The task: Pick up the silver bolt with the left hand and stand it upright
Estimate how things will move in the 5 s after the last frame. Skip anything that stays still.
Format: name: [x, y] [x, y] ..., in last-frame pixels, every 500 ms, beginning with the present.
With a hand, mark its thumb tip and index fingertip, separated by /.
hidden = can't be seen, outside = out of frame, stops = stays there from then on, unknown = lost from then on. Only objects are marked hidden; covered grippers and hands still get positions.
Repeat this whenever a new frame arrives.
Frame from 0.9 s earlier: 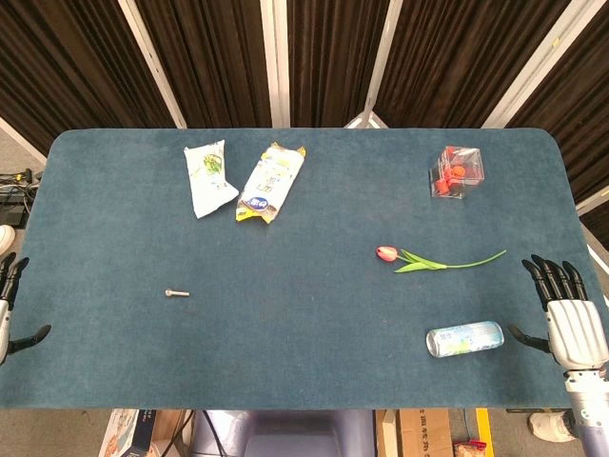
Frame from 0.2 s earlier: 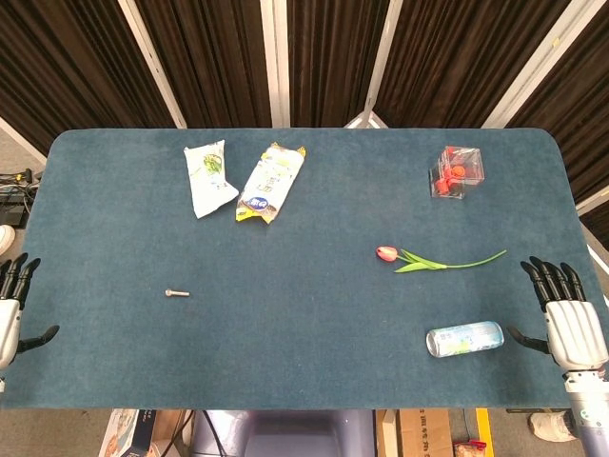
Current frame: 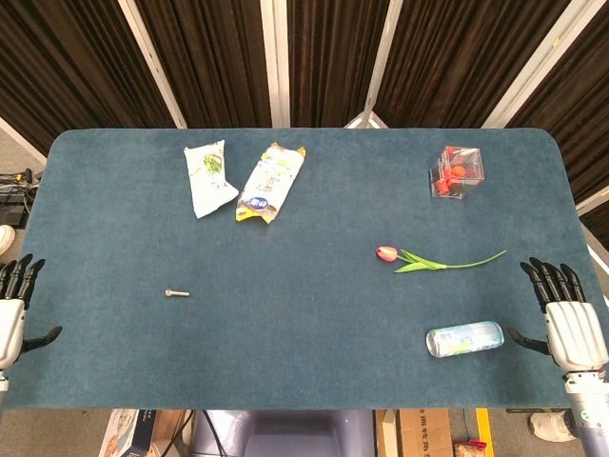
left robot hand: [61, 328]/[44, 260] [91, 297]/[87, 235] [142, 290]/[150, 235] [178, 308]/[189, 268] [187, 304]/[195, 280] [185, 300]/[191, 283] [185, 298]/[190, 286] stops

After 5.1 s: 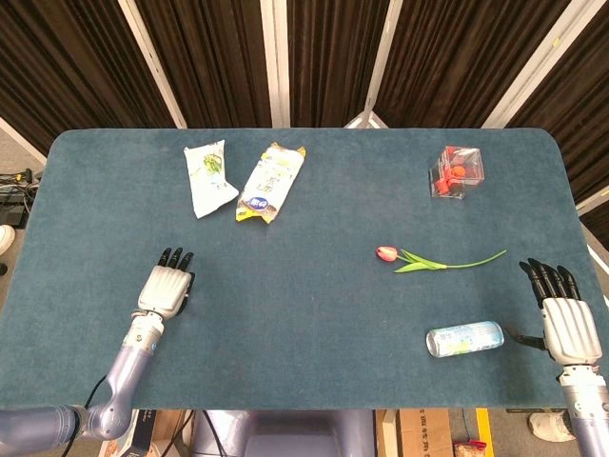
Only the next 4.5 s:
silver bolt: [177, 293] [175, 288] [172, 279] [171, 275] [174, 279] [171, 281] [168, 284] stops
left robot hand: [187, 297]/[188, 290] [184, 293]/[186, 287] [179, 284]/[179, 278] [174, 280]/[174, 273] [174, 283]/[174, 275] [170, 284]/[170, 276] [168, 286]/[168, 279] [165, 288]/[166, 280] [159, 289]/[163, 268] [135, 294]/[140, 253]
right robot hand: [504, 327]/[520, 263] [505, 332]/[517, 264] [502, 332]/[513, 266] [500, 332]/[512, 266] [499, 331]/[511, 267] [499, 331]/[510, 268] stops

